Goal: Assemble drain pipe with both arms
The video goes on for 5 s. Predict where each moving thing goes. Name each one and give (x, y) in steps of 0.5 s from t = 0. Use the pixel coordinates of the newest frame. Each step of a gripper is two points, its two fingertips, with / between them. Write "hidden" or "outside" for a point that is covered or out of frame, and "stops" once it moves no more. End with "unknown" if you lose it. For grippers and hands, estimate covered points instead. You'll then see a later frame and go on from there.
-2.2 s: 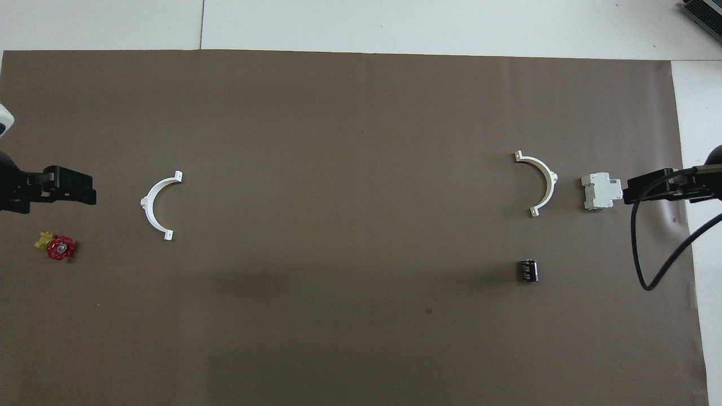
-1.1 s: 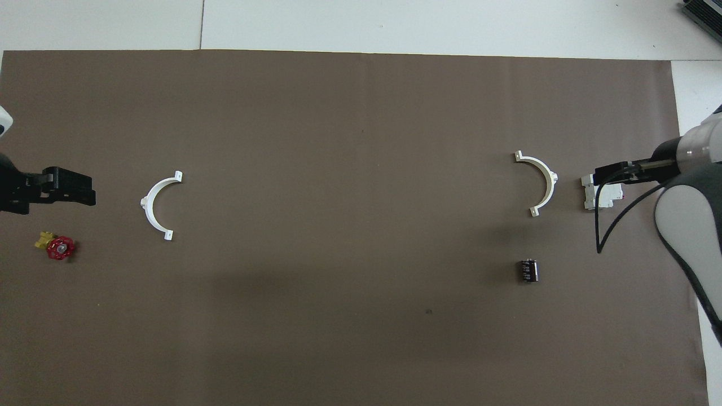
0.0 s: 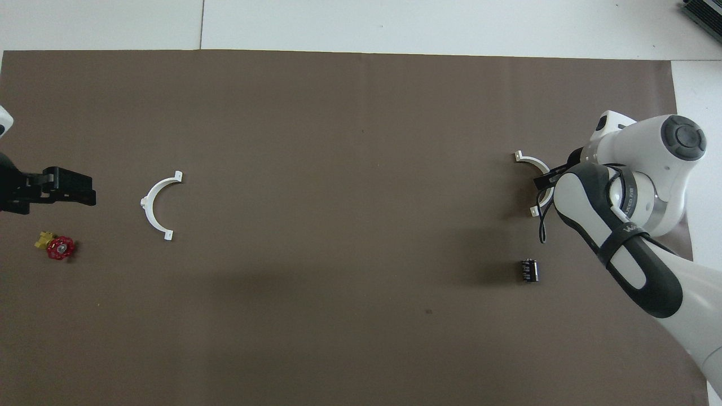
white half-ring pipe clamp: (537, 183) (538, 183) (506, 180) (444, 185) (385, 202) (368, 208) (362, 211) stops
robot's left gripper: (85, 196)/(21, 205) (85, 196)/(21, 205) (85, 196)/(21, 205) (85, 196)/(21, 205) (85, 196)/(21, 205) (85, 196)/(21, 205) (85, 196)/(21, 205) (85, 196)/(21, 205) (85, 196)/(21, 205) (85, 195)/(22, 204) (111, 183)/(56, 195)
robot's right gripper: (563, 166)/(535, 178) (553, 169)/(546, 172) (518, 166)/(510, 168) (435, 184)/(427, 185) (390, 202)/(382, 203) (378, 206)/(370, 207) (377, 207)/(369, 208) (379, 208)/(370, 209) (386, 207)/(362, 210) (441, 179)/(398, 178) (593, 160)/(541, 158)

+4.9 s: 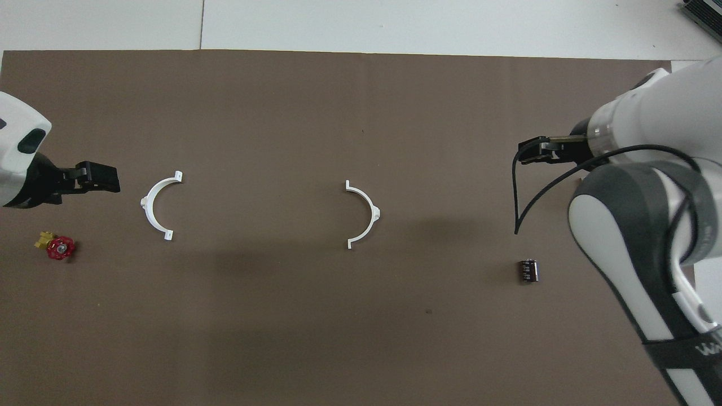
white half-ring pipe clamp: (161, 205) (161, 205) (161, 205) (161, 205) (161, 205) (161, 205) (161, 205) (166, 202) (176, 196) (241, 193) (293, 201)
robot's left gripper: (106, 183)/(50, 195) (125, 185)/(80, 204) (148, 188)/(110, 207) (166, 197)/(128, 213) (164, 200)/(125, 214) (165, 203)/(127, 216) (163, 204)/(133, 215) (150, 210)/(147, 211) (156, 203)/(153, 204) (229, 200)/(226, 202) (290, 213)/(288, 215)
robot's right gripper: (574, 158)/(524, 157) (667, 184)/(610, 180) outside/(678, 189) (715, 188)/(656, 191) (707, 214)/(646, 212) stops

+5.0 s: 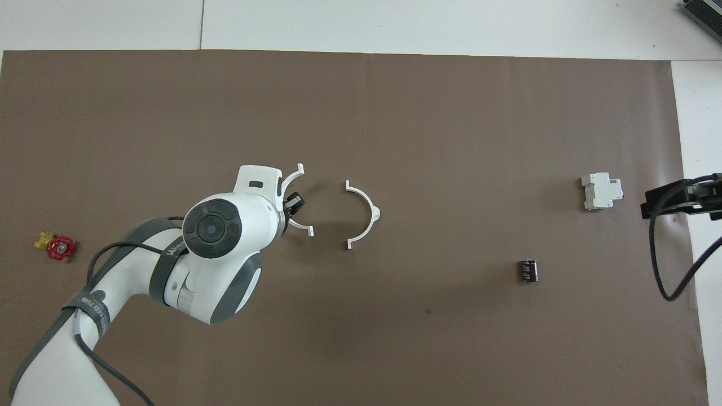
white half-ring pipe clamp: (293, 201) (318, 203) (321, 208) (327, 214) stops
robot's left gripper: (290, 213)/(287, 215) (313, 210)/(310, 212) (314, 218)/(312, 220) (321, 226)/(319, 228) (323, 228)/(321, 230) (322, 226)/(319, 228) stops

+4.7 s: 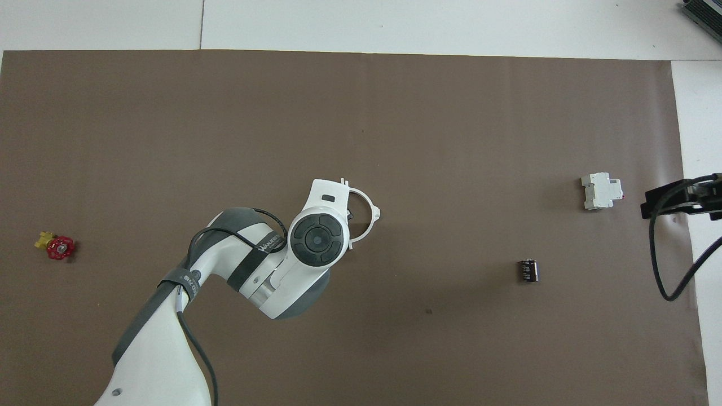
robot's left gripper: (324, 222)/(321, 223) (324, 222)/(321, 223) (328, 222)/(319, 227) (332, 220)/(315, 231) (336, 212)/(303, 234) (289, 196)/(249, 222) (133, 184)/(72, 204) (45, 198)/outside (71, 201)/(8, 213) (80, 199)/(17, 210) (59, 212)/outside

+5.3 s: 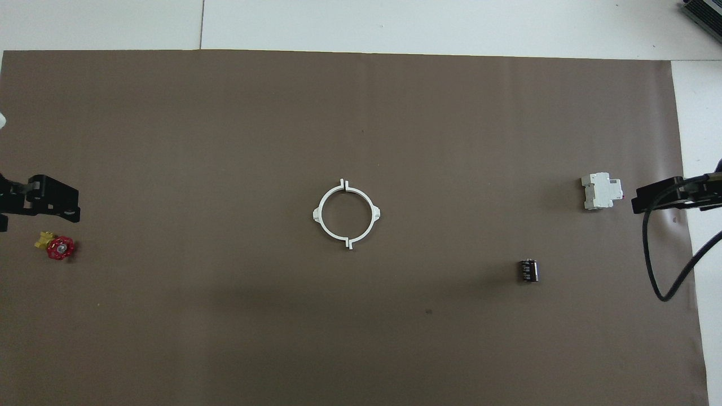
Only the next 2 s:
robot's left gripper: (72, 215)/(4, 225) (75, 209)/(7, 218) (72, 204)/(4, 213) (74, 198)/(6, 207) (78, 183)/(11, 192)

